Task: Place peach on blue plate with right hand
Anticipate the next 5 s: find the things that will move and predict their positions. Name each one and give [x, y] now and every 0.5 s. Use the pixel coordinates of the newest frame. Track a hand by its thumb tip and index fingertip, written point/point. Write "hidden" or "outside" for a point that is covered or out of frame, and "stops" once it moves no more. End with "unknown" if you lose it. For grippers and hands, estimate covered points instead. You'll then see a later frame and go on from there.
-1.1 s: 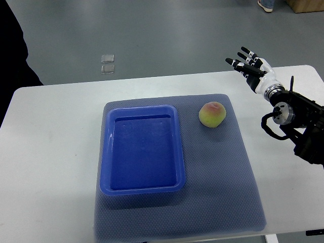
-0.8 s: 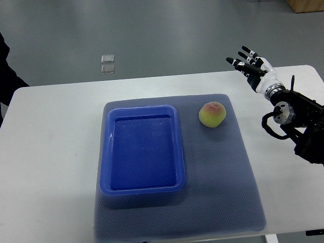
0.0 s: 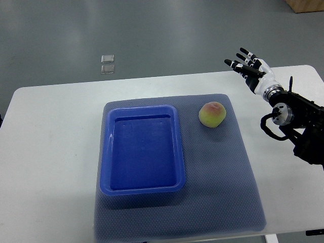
yellow-red peach: [212, 114] [212, 114] [212, 114] [212, 114] [212, 114] [212, 114] [186, 118] [154, 122] [130, 130] [138, 146] [140, 147]
black and white robot hand: [225, 61]/[241, 49] [216, 65]/[227, 46] [211, 80]/[204, 50] [216, 113]/[190, 87] [220, 123]/[192, 100] [221, 126]/[195, 105] [195, 130]/[169, 112] [163, 135]/[136, 119] [139, 142]/[112, 128] [150, 151]/[117, 135] [150, 117]/[118, 89]

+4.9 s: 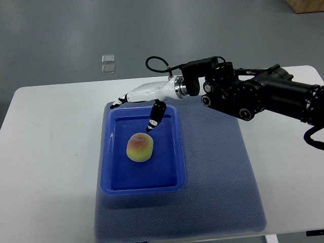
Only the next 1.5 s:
black and white robot hand: [147, 131]/[111, 107] [175, 74]/[168, 43] [208, 55]/[225, 36] [213, 61]/[231, 49]

